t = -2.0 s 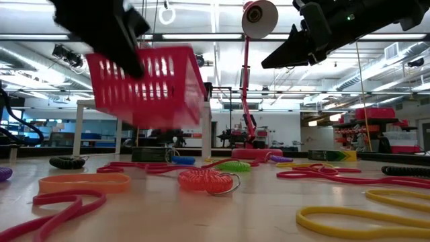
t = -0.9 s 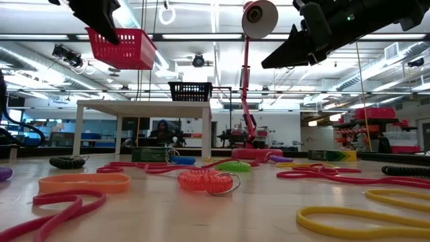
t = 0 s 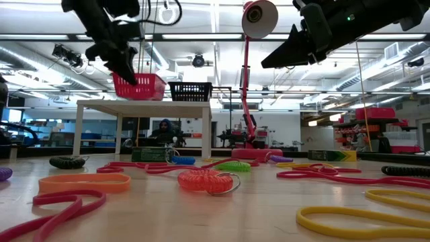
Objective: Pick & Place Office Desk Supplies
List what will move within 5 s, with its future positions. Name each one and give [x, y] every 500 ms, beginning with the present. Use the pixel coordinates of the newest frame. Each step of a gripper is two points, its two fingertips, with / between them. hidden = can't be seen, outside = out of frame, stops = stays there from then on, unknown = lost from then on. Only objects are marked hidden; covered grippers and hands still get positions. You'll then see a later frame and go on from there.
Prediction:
red plastic basket: [139, 87] [147, 91] stops
robot's left gripper: [136, 85]/[136, 85] [146, 92]/[146, 92] [147, 91]/[146, 92] [151, 84]/[150, 84] [150, 79]/[148, 80] [144, 55]/[143, 54] [144, 60]/[144, 59] [161, 69]/[160, 69] [180, 82]/[180, 82] [179, 103]/[179, 102] [180, 102]/[179, 101]
robot's right gripper: [262, 64]/[263, 65] [262, 64]/[262, 65] [262, 64]/[263, 65] [262, 64]/[263, 65] [262, 64]/[263, 65] [262, 65]/[263, 65] [262, 63]/[262, 63] [261, 61]/[261, 62] [261, 61]/[261, 62] [307, 66]/[307, 66] [426, 103]/[424, 102]

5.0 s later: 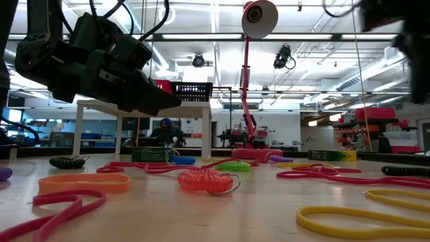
yellow plastic basket: hidden hidden hidden hidden hidden hidden hidden hidden [387, 102] [237, 85] [187, 114]
robot's left gripper: [180, 102]/[179, 101] [180, 102]/[179, 102] [180, 102]/[179, 101] [180, 102]/[179, 102] [179, 103]/[179, 103] [178, 102]/[178, 102] [178, 103]/[178, 102] [179, 102]/[179, 102] [169, 86]/[168, 86] [140, 70]/[140, 70] [141, 76]/[140, 76]
robot's right gripper: [426, 103]/[424, 102] outside outside outside outside outside outside outside [386, 75]/[385, 75] [238, 83]/[238, 83] [188, 110]/[188, 111]

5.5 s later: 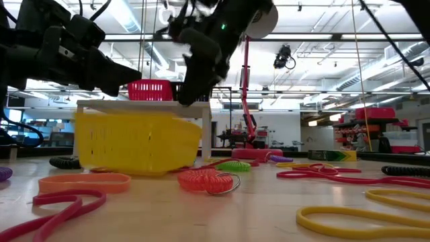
yellow plastic basket: [137, 143] [131, 145] [131, 145] [131, 145] [131, 145] [131, 145] [131, 145] [144, 85] [129, 64] [104, 57] [86, 61]
robot's left gripper: [140, 75]/[140, 75] [149, 59]/[149, 59] [124, 58]/[116, 52] [139, 85]/[120, 79] [144, 119]/[130, 122] [132, 120]/[119, 123] [130, 137]/[119, 141] [130, 86]/[128, 86] outside [113, 6]/[113, 6] [80, 55]/[79, 55]
robot's right gripper: [183, 99]/[187, 100] [214, 81]/[215, 81] [247, 60]/[247, 60] [248, 66]/[249, 66] stops

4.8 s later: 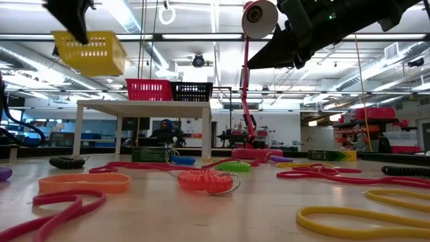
yellow plastic basket: [90, 53] [81, 69] [99, 71] [102, 81] [104, 86] stops
robot's left gripper: [86, 45]/[86, 45] [75, 65]/[74, 65] [92, 64]/[92, 64] [98, 72]/[98, 72] [99, 82]/[99, 82] [104, 86]/[104, 86] [105, 86]/[103, 86] [107, 84]/[104, 85] [110, 80]/[107, 81] [115, 59]/[113, 59] [105, 55]/[105, 55]

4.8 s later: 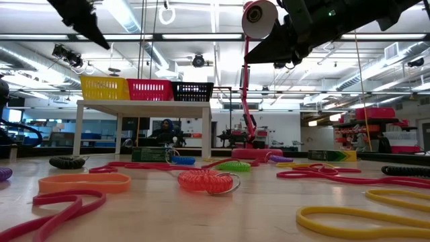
robot's left gripper: [110, 50]/[110, 50] [102, 68]/[102, 68] [109, 79]/[109, 79] [123, 89]/[123, 89] [131, 92]/[131, 92] [134, 91]/[134, 91] [133, 82]/[133, 82] [137, 28]/[137, 27] [149, 28]/[149, 28] [165, 46]/[163, 44] [158, 118]/[152, 116]
robot's right gripper: [245, 60]/[246, 60] [246, 60]/[246, 60] [245, 60]/[246, 61] [245, 60]/[246, 60] [245, 60]/[246, 61] [245, 60]/[246, 61] [245, 60]/[246, 61] [241, 55]/[241, 55] [260, 66]/[260, 67] [271, 55]/[271, 55] [271, 68]/[271, 69]

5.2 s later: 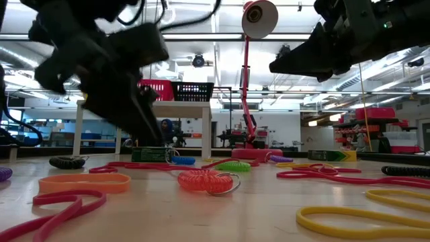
red rubber band: [165, 168] [165, 168] [164, 168] [162, 141] [168, 93] [181, 50] [194, 67] hidden hidden hidden hidden
robot's left gripper: [163, 143]/[155, 144] [163, 162]/[153, 168] [153, 174]/[149, 176] [167, 119]/[167, 119] [181, 33]/[181, 33] [187, 19]/[187, 19] [192, 50]/[192, 50] [197, 67]/[198, 67] [185, 56]/[188, 56] [188, 44]/[188, 44] [166, 53]/[165, 53]

